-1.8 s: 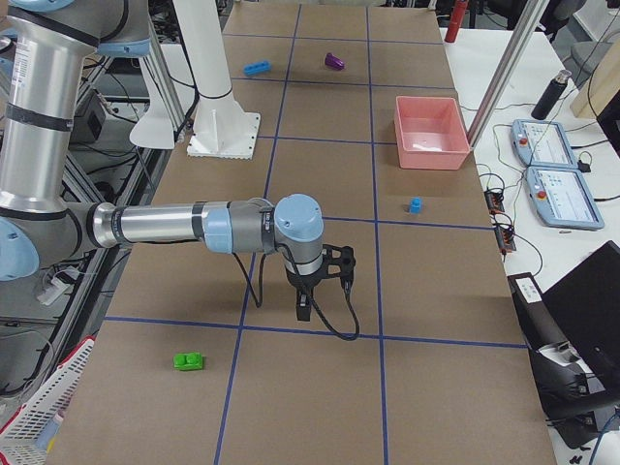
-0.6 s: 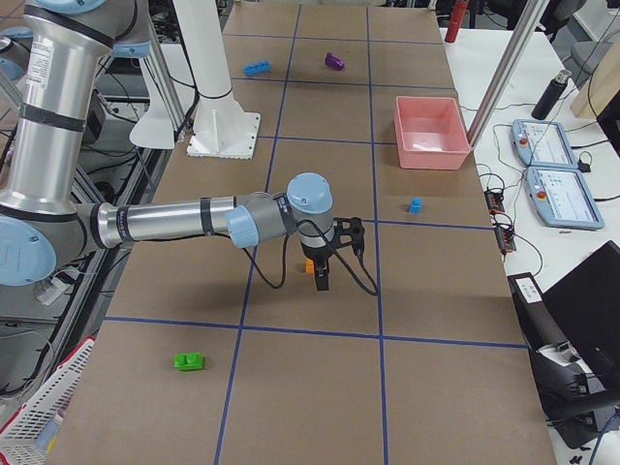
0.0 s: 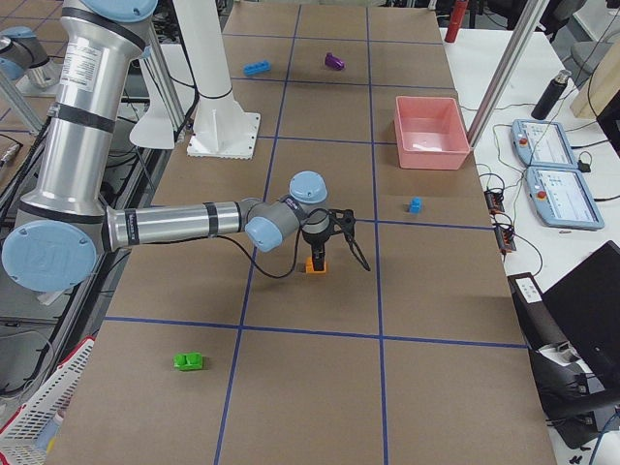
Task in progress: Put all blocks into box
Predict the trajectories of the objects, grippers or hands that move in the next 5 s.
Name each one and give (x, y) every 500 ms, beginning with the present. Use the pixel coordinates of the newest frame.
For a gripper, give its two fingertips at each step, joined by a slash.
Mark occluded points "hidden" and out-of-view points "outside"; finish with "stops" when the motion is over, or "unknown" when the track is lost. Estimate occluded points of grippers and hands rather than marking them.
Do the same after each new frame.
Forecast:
orange block: (316, 265) (316, 265) (316, 265) (316, 263) (321, 249) (351, 220) (392, 189) (418, 157) (436, 130) (426, 136) (416, 142)
robot's right gripper: (321, 242)/(321, 268) (318, 244)/(318, 268) (315, 252)/(315, 275) (314, 260)/(315, 269) (319, 245)/(319, 254) (343, 220)/(344, 228) (390, 184)/(391, 191) (428, 146)/(428, 153) (435, 126)/(435, 132) (428, 126)/(428, 133) (429, 119)/(430, 135)

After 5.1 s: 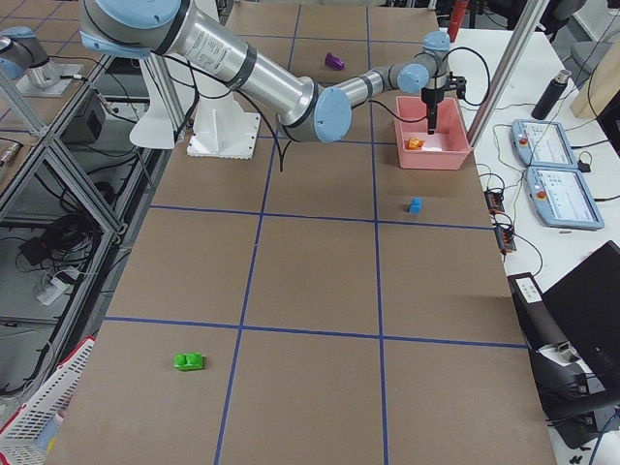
purple block: (334, 62) (334, 62) (334, 62) (334, 62) (334, 62) (334, 62) (334, 63) (343, 63) (356, 65) (380, 73) (405, 83)
robot's left gripper: outside outside (355, 4)/(348, 11) (348, 35)/(338, 42) (340, 50)/(329, 58) (334, 57)/(324, 64) (330, 61)/(326, 64) (333, 60)/(331, 63) (348, 65)/(347, 68) (375, 75)/(375, 78) (406, 82)/(407, 86)
robot's right gripper: (430, 118)/(431, 134) (433, 109)/(432, 127) (411, 141)/(413, 161) (370, 186)/(375, 210) (323, 224)/(325, 252) (314, 235)/(314, 263) (314, 235)/(314, 263) (319, 233)/(320, 261) (339, 233)/(341, 260) (357, 229)/(361, 256) (368, 224)/(373, 250)

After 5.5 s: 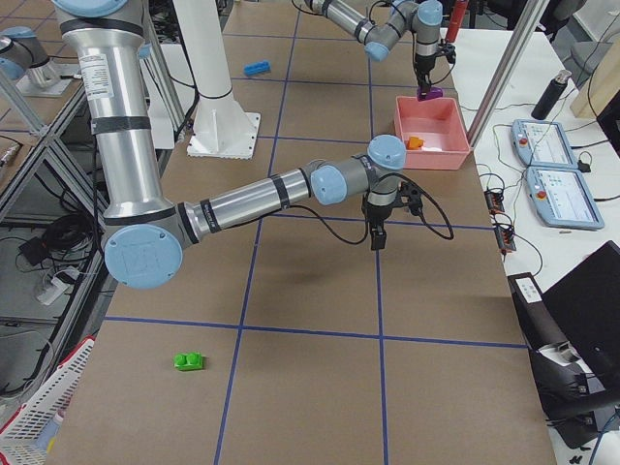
purple block: (430, 93) (424, 105) (419, 117) (416, 124) (416, 124) (416, 124) (416, 124) (416, 124) (416, 124) hidden hidden
small blue block: hidden hidden hidden (415, 205) (415, 205) (415, 205) (414, 205) (413, 205) (416, 199) (425, 182) (430, 168)
robot's left gripper: (420, 94)/(422, 99) (418, 101)/(419, 106) (417, 95)/(419, 108) (410, 85)/(409, 98) (396, 61)/(390, 72) (390, 54)/(383, 65) stops
robot's right gripper: (369, 222)/(375, 248) (369, 221)/(374, 247) (371, 219)/(377, 245) (386, 206)/(391, 229) (406, 192)/(410, 214) (418, 187)/(420, 207) (416, 192)/(417, 206) (415, 201)/(416, 210) (415, 201)/(416, 208) (423, 191)/(423, 198) (440, 149)/(438, 157)

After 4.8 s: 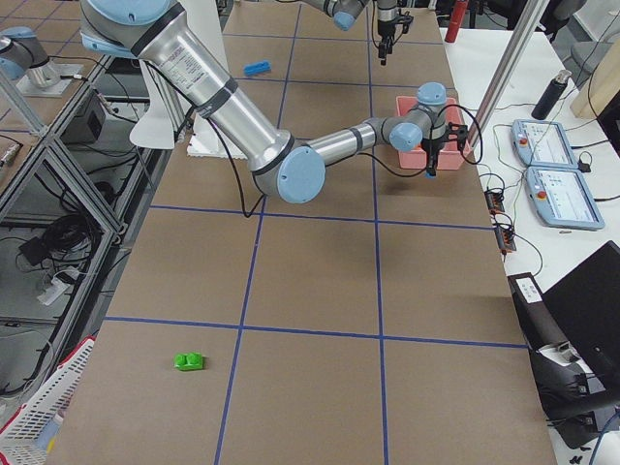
small blue block: (430, 171) (430, 163) (431, 155) (431, 150) hidden hidden hidden hidden (431, 150) stops
robot's left gripper: (389, 55)/(383, 65) (389, 55)/(383, 65) (389, 55)/(383, 65) (384, 51)/(379, 61) (358, 39)/(356, 49) (323, 47)/(323, 57) (287, 56)/(286, 67) (265, 58)/(263, 70) (260, 62)/(258, 74) (258, 66)/(256, 76) (254, 66)/(254, 70)
robot's right gripper: (433, 170)/(432, 177) (448, 126)/(445, 133) (444, 119)/(440, 129) (439, 121)/(434, 137) (426, 136)/(424, 154) (397, 167)/(397, 188) (381, 176)/(381, 198) stops

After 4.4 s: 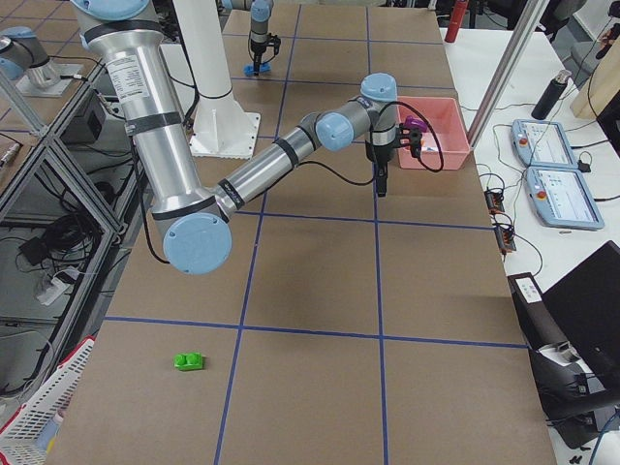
long blue block: (257, 68) (262, 66) (268, 65) (280, 64) (322, 67) (365, 69) (397, 79) (425, 94) (418, 123) (419, 134) (421, 139)
robot's left gripper: (258, 65)/(256, 76) (256, 68)/(254, 73) (255, 63)/(254, 67) (277, 66)/(277, 70) (315, 65)/(315, 69) (363, 69)/(364, 73) (403, 81)/(405, 86) (422, 96)/(425, 101) (419, 103)/(422, 108) (415, 98)/(421, 111) (411, 86)/(412, 100)
robot's right gripper: (381, 173)/(382, 196) (382, 172)/(383, 194) (382, 172)/(383, 194) (382, 175)/(382, 197) (381, 176)/(382, 198) (381, 177)/(381, 199) (381, 178)/(381, 200) (381, 178)/(381, 200) (381, 179)/(381, 201) (381, 179)/(381, 201) (374, 190)/(375, 212)

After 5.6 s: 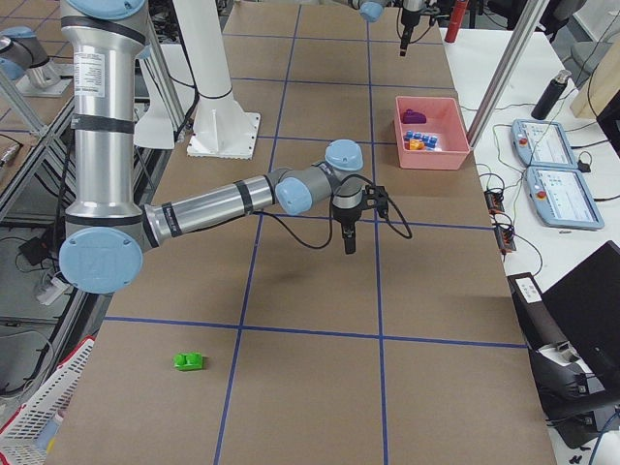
green block: (188, 361) (188, 361) (188, 361) (188, 361) (188, 361) (188, 361) (188, 361) (188, 361) (188, 361) (191, 359) (202, 348)
robot's left gripper: (406, 44)/(402, 55) (395, 11)/(389, 20) (374, 0)/(369, 9) (371, 0)/(365, 9) outside/(363, 9) outside/(360, 8) stops
robot's right gripper: (347, 228)/(350, 253) (322, 260)/(326, 289) (284, 285)/(285, 317) (239, 312)/(238, 345) (213, 325)/(211, 359) (199, 333)/(196, 366) (191, 343)/(189, 376) (189, 344)/(188, 377) (189, 347)/(189, 379) (187, 354)/(187, 374) (194, 349)/(195, 360)

